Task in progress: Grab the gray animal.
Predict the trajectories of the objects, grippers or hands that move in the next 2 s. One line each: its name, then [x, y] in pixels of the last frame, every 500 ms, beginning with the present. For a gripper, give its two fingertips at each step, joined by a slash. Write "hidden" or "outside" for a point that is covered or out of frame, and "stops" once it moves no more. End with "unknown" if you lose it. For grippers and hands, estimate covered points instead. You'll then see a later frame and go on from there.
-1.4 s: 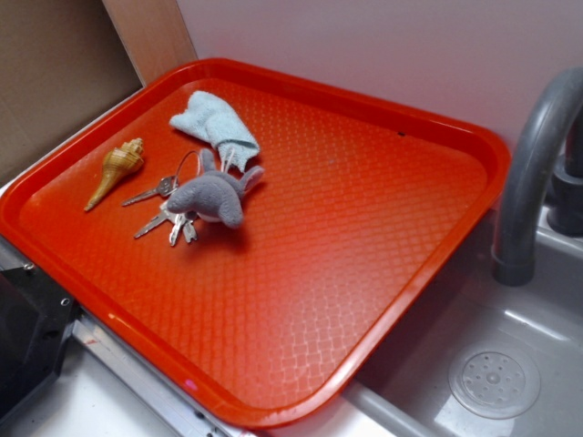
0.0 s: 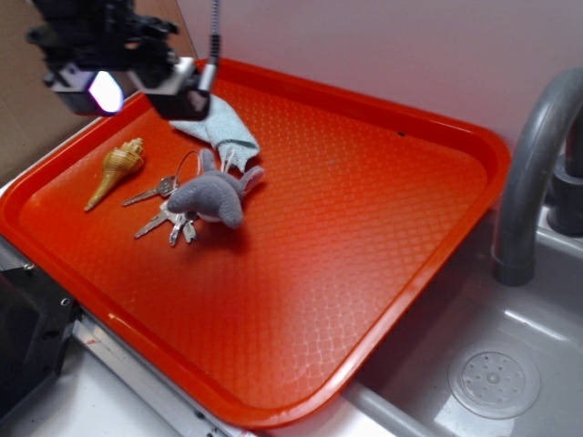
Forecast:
gray plush dolphin: [213, 192] [213, 192] [205, 200] [203, 210] [202, 210]
robot's right gripper: [129, 104]/[198, 105] [188, 153]/[255, 164] [200, 183]/[262, 202] [210, 200]/[258, 217] [205, 168]/[246, 184]

